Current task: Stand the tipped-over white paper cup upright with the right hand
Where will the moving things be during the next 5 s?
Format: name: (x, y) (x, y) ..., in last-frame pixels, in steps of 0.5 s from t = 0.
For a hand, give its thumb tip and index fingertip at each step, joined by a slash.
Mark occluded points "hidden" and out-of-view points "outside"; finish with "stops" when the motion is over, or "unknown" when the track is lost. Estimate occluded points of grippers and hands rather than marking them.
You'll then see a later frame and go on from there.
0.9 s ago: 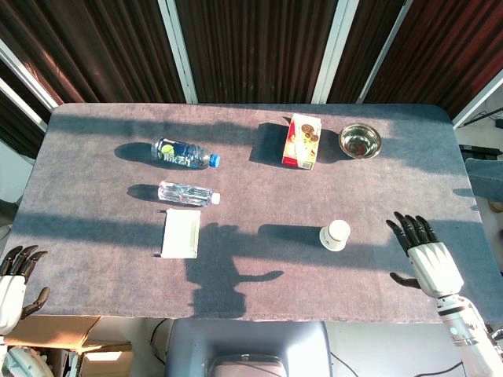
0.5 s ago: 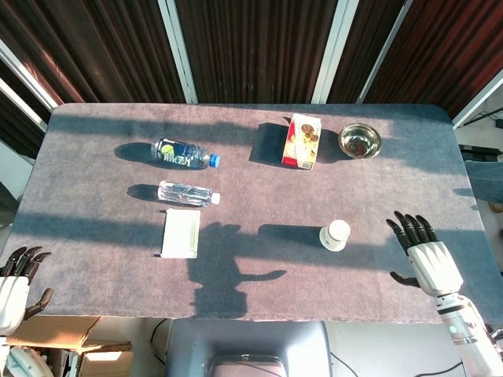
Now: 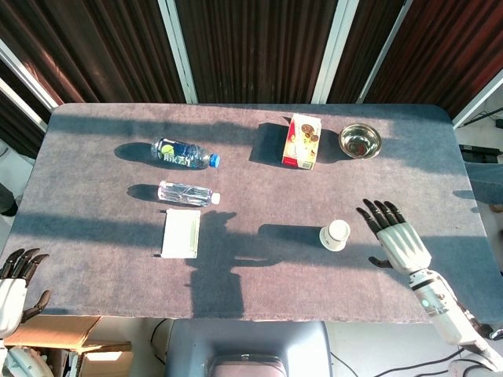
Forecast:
white paper cup: (335, 236) (334, 236) (333, 235) (322, 239) (312, 250) (319, 248) (322, 247) (319, 247) (311, 251) (311, 256) (323, 259)
right robot hand: (369, 258)/(357, 208) (350, 249)/(338, 215) (337, 242)/(327, 219) (329, 246)/(320, 224) (322, 256)/(312, 232) (333, 261)/(317, 228) (336, 262)/(317, 224) (324, 262)/(309, 231) (310, 265)/(300, 238) (310, 271)/(300, 243) (317, 276)/(305, 249)

